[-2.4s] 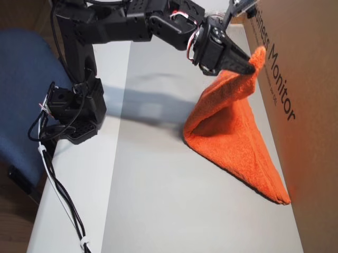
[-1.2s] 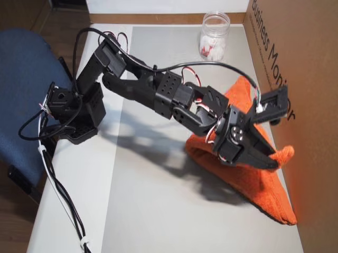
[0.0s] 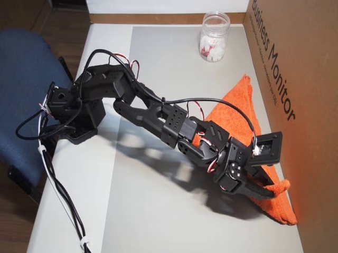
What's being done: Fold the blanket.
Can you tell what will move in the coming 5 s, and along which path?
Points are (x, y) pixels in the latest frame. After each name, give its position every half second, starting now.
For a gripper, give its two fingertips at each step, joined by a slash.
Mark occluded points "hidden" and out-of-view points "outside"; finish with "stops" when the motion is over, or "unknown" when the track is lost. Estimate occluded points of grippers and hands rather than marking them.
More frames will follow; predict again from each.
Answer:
black robot gripper: (274, 195)/(273, 185) (273, 191)/(273, 182) (271, 197)/(273, 185) (269, 201)/(273, 186) (265, 201)/(268, 186) (263, 197)/(265, 184) (265, 187)/(266, 179) (260, 170)/(261, 166) (244, 143)/(246, 139) (235, 139)/(237, 135) (228, 141)/(230, 137)

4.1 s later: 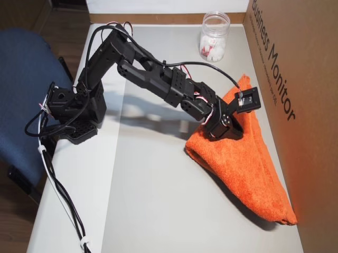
orange towel: (241, 155) (241, 155) (241, 155) (241, 155) (240, 155) (233, 155) (227, 157) (221, 156) (216, 156) stops
black robot gripper: (241, 137)/(242, 133) (234, 139)/(235, 135) (226, 141)/(228, 137) (222, 143)/(224, 139) (219, 142)/(221, 139) (208, 143)/(210, 139) (205, 133)/(208, 130) (202, 130)/(204, 126) (198, 133)/(201, 129) (195, 135)/(197, 131) (193, 123)/(195, 120)

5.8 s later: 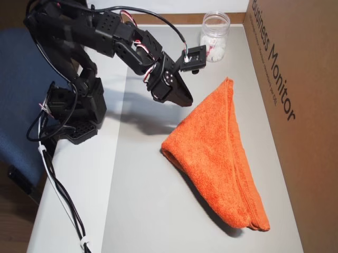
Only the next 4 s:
black robot gripper: (190, 105)/(192, 102) (176, 100)/(178, 97) (163, 95)/(165, 92) (155, 98)/(157, 94) (152, 105)/(154, 101) (149, 112)/(151, 108) (141, 118)/(143, 115) (135, 121)/(137, 118) (135, 121)/(137, 118)

